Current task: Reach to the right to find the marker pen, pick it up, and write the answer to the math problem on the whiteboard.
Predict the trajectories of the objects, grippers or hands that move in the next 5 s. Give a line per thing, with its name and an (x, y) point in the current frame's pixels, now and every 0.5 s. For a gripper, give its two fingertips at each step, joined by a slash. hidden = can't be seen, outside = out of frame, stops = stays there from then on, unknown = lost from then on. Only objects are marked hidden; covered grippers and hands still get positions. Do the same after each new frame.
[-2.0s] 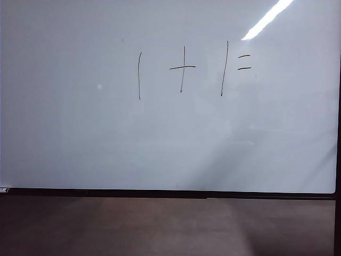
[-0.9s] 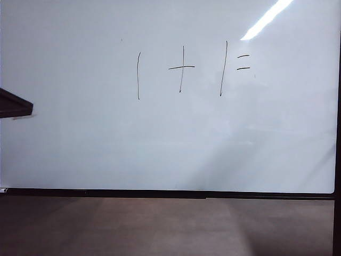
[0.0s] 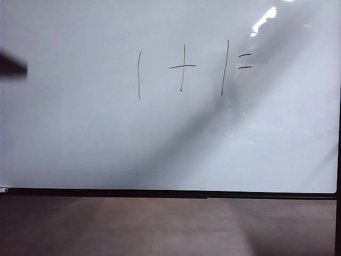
robot's left gripper: (23, 74)/(23, 74) (156, 49)/(156, 49) (267, 53)/(267, 53) (292, 60)/(292, 60) (296, 49)/(296, 49) (290, 51)/(290, 51) (287, 55)/(287, 55) (287, 55)/(287, 55) (287, 55)/(287, 55) (251, 39)/(251, 39) (238, 18)/(238, 18)

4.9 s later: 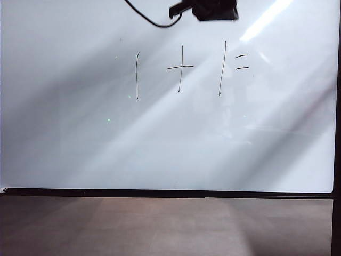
black and white marker pen: hidden hidden hidden (328, 9) (312, 24) (291, 31) (276, 41) (277, 39) (280, 38) (279, 31) (277, 35)
robot's left gripper: (238, 17)/(238, 17) (238, 22)/(238, 22) (238, 24)/(238, 24) stops
robot's right gripper: outside outside outside (340, 12)/outside (326, 26)/(329, 29) (304, 32)/(307, 35) (284, 43)/(287, 45) (287, 41)/(291, 43) (290, 40)/(294, 41) (289, 30)/(292, 32) (287, 36)/(290, 38)

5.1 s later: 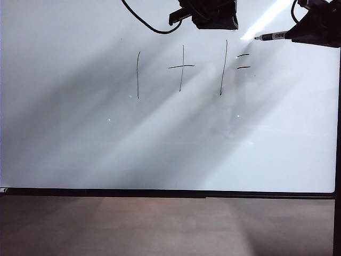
black and white marker pen: (277, 36) (277, 41) (278, 41) (279, 40) (279, 39) (292, 39) (303, 38) (308, 39) (310, 43) (313, 51) (312, 59)
robot's right gripper: (287, 37)/(290, 39) (288, 42)/(291, 44) (287, 41)/(291, 43) (288, 41)/(292, 42) (289, 41)/(292, 42) (302, 41)/(305, 42) (316, 42)/(320, 43) (320, 42)/(323, 43) (319, 44)/(323, 45) (323, 61)/(327, 62) (321, 63)/(325, 65)

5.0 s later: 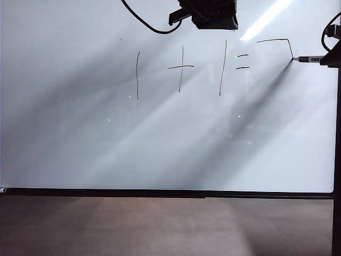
black and white marker pen: (314, 59) (299, 61) (282, 62) (280, 59) (280, 60) (286, 61) (306, 60) (312, 59) (297, 59) (281, 59) (281, 58)
robot's right gripper: (322, 63)/(326, 65) (308, 64)/(312, 65) (288, 65)/(291, 66) (288, 63)/(292, 64) (288, 63)/(291, 65) (296, 64)/(300, 65) (318, 63)/(322, 64) (324, 62)/(328, 63) (318, 57)/(322, 59) (290, 62)/(293, 63) (289, 62)/(292, 63)

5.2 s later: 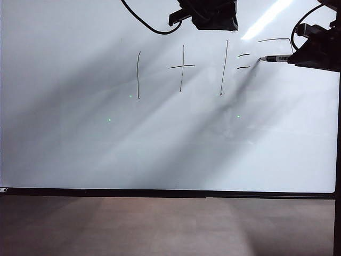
black and white marker pen: (281, 58) (280, 62) (279, 70) (278, 79) (278, 84) (279, 88) (284, 90) (303, 89) (323, 80) (329, 66) (335, 28)
robot's right gripper: (289, 62)/(293, 63) (289, 66)/(292, 67) (288, 69)/(292, 71) (287, 85)/(290, 86) (287, 94)/(290, 96) (288, 96)/(291, 98) (289, 98)/(293, 99) (314, 94)/(318, 95) (330, 87)/(334, 89) (339, 71)/outside outside

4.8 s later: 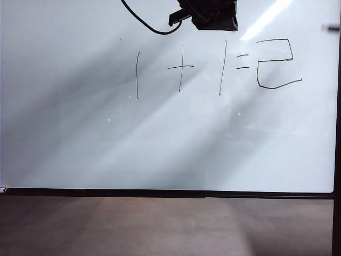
robot's left gripper: (237, 27)/(237, 27) (237, 27)/(237, 27) (237, 28)/(237, 28) (237, 28)/(237, 28) (222, 37)/(222, 37) outside outside outside outside outside outside

